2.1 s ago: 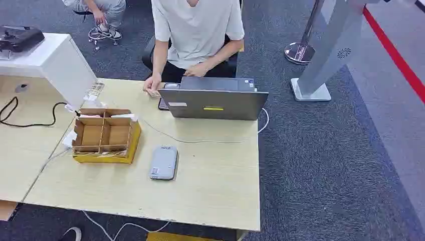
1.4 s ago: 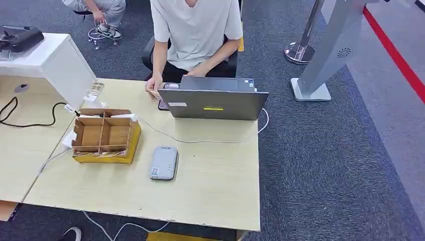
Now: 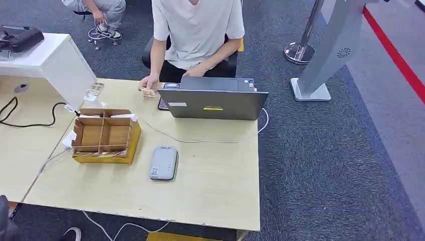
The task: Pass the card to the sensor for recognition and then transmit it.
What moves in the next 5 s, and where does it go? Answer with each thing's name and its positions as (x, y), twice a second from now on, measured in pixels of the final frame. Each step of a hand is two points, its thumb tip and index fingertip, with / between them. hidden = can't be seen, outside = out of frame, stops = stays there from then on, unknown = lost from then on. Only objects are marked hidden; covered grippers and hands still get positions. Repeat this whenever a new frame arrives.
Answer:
beige patterned card: (149, 93) (104, 90) (70, 89) (70, 87) (61, 75) (84, 88) (147, 135) (152, 151) (153, 148) (137, 120) (91, 77)
robot hand: outside outside (55, 116)/(19, 92) (56, 102)/(40, 64) (57, 78)/(56, 71) (83, 92)/(83, 85) (142, 138)/(145, 130) (150, 154)/(152, 146) (150, 151)/(152, 143) (132, 122)/(133, 111) (65, 74)/(62, 52)
human hand on the left: (148, 89)/(141, 90) (108, 85)/(105, 89) (77, 82)/(76, 89) (75, 82)/(76, 90) (84, 73)/(82, 82) (154, 85)/(152, 92) (157, 86)/(154, 93) (156, 85)/(154, 92) (153, 86)/(153, 93) (133, 86)/(139, 96) (110, 68)/(109, 89)

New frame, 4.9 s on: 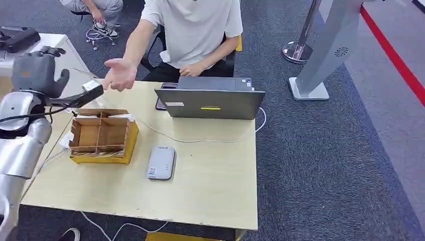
beige patterned card: (85, 73) (115, 95) (135, 103) (137, 97) stops
robot hand: (66, 71)/(64, 51) (62, 89)/(52, 55) (72, 110)/(62, 68) (105, 133)/(107, 92) (121, 149)/(127, 112) (120, 156)/(126, 120) (117, 159)/(122, 123) (113, 162)/(118, 125) (109, 162)/(112, 124) (106, 160)/(108, 128) (107, 156)/(109, 142)
human hand on the left: (106, 64)/(105, 87) (129, 84)/(124, 98) (142, 90)/(136, 99) (149, 84)/(146, 92) (154, 84)/(153, 92) (154, 84)/(154, 92) stops

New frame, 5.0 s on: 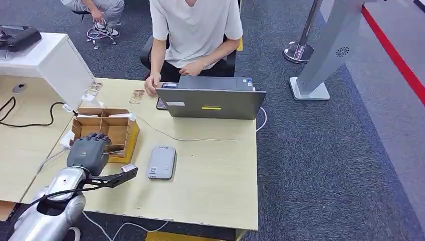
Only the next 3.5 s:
yellow patterned card: (112, 152) (112, 150) (110, 130) (87, 65) hidden (82, 72) (114, 81) (110, 124)
robot hand: (107, 156)/(109, 142) (109, 153)/(109, 144) (107, 133)/(106, 125) (81, 72)/(80, 66) (58, 61)/(56, 51) (65, 79)/(51, 39) (22, 110)/(9, 90) outside
human hand on the left: (157, 85)/(155, 93) (157, 84)/(155, 92) (153, 84)/(153, 92) (131, 89)/(141, 95) (60, 62)/(58, 85) (78, 74)/(72, 83) (110, 81)/(104, 88) (106, 121)/(102, 132)
background person's hand: (104, 18)/(101, 23) (105, 17)/(103, 21) (113, 13)/(109, 15) outside outside outside outside outside

